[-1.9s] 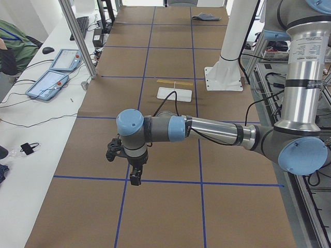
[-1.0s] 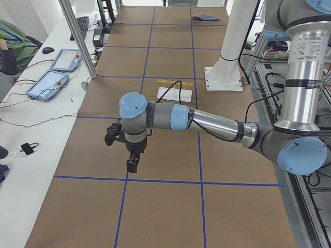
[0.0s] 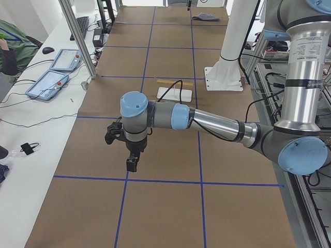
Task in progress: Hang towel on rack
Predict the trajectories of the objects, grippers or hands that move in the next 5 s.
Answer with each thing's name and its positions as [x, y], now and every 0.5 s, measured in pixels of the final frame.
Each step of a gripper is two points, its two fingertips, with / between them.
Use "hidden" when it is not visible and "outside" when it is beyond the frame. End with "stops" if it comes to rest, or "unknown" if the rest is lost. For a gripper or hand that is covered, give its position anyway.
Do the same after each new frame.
grey and blue towel: [206, 18] [206, 18] [206, 18] [206, 18] [206, 18] [205, 18] [198, 18] [179, 19] [159, 20] [151, 27] [149, 38]
robot's left gripper: [134, 170]/[141, 153] [135, 172]/[142, 154] [137, 175]/[144, 157] [137, 175]/[144, 157] [136, 174]/[143, 156] [136, 174]/[143, 156] [136, 174]/[143, 156] [136, 175]/[143, 157] [129, 169]/[138, 152] [109, 149]/[122, 136] [111, 127]/[123, 115]
robot's right gripper: [189, 11]/[188, 7] [198, 12]/[197, 7] [196, 14]/[196, 9] [195, 17]/[194, 13] [195, 18]/[194, 14] [195, 18]/[195, 17] [190, 18]/[190, 18] [175, 14]/[175, 14] [157, 8]/[157, 8] [145, 13]/[145, 13] [144, 24]/[144, 24]

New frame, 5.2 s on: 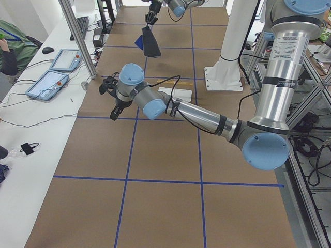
grey and blue towel: [149, 43] [153, 50] [156, 57] [159, 60] [161, 63] [162, 64] [162, 64] [162, 64] [161, 66] [161, 67] [161, 69]
robot's left gripper: [114, 118]/[124, 105] [128, 92]/[127, 77] [142, 70]/[138, 56] [150, 60]/[146, 48] [153, 57]/[150, 48] [155, 57]/[153, 49] [154, 53]/[154, 52] [154, 53]/[154, 53] [154, 53]/[154, 53] [154, 53]/[154, 53] [157, 52]/[157, 52]
robot's right gripper: [147, 29]/[147, 29] [152, 40]/[152, 40] [153, 44]/[153, 44] [156, 49]/[156, 49] [158, 51]/[158, 51] [158, 51]/[158, 51] [158, 51]/[158, 51] [158, 51]/[158, 51] [161, 47]/[156, 45] [159, 43]/[153, 40] [148, 32]/[146, 29]

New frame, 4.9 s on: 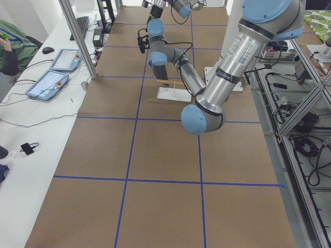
grey and blue towel: [160, 68] [164, 71] [167, 73] [170, 75] hidden [166, 86] stops
robot's left gripper: [157, 52]/[157, 52] [164, 54]/[164, 54] [166, 63]/[166, 63] [165, 82]/[165, 82] [161, 96]/[161, 96] [157, 107]/[158, 100] [145, 120]/[149, 107] [127, 144]/[135, 131] [131, 177]/[139, 160] [142, 184]/[148, 165] [144, 183]/[150, 165]
robot's right gripper: [150, 34]/[147, 31] [143, 25]/[142, 22] [142, 21]/[140, 17] [145, 15]/[141, 11] [147, 12]/[143, 7] [149, 10]/[146, 6] [156, 10]/[154, 5] [160, 8]/[159, 3] stops

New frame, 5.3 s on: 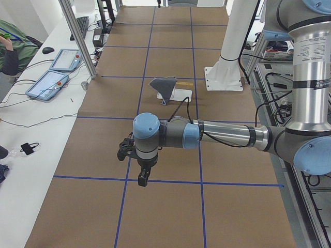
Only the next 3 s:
robot's left gripper: [145, 184]/[151, 165] [145, 184]/[151, 165] [146, 184]/[152, 166] [148, 186]/[154, 167] [150, 187]/[155, 168] stops

